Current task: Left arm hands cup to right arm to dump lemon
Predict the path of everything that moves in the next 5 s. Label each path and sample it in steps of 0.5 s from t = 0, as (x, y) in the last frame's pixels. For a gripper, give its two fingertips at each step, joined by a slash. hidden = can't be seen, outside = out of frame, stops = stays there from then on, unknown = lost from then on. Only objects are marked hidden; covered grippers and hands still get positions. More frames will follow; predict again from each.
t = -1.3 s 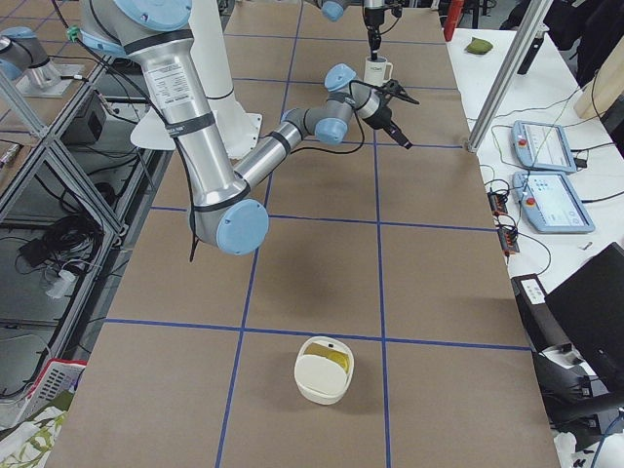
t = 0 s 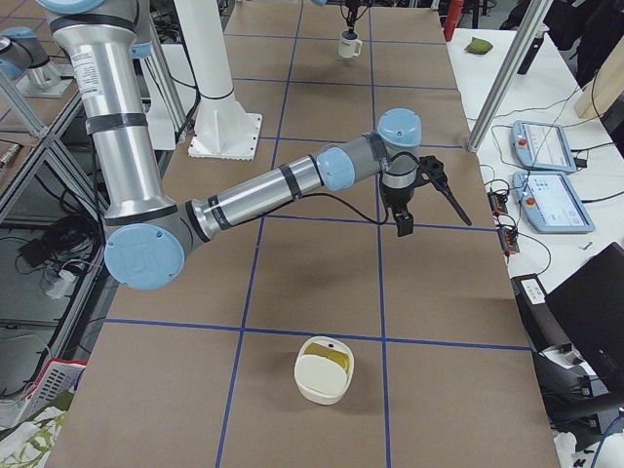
robot's left gripper: (349, 38)/(349, 39) (348, 39)/(348, 39) (348, 39)/(347, 41) (351, 33)/(348, 39) (359, 1)/(354, 10) outside outside outside outside outside outside
robot's right gripper: (390, 208)/(401, 235) (383, 219)/(393, 246) (381, 222)/(392, 250) (382, 224)/(392, 251) (379, 240)/(392, 269) (355, 273)/(364, 305) (337, 298)/(343, 332) (333, 303)/(339, 337) (333, 303)/(339, 337) (334, 302)/(341, 335) (337, 294)/(345, 327)

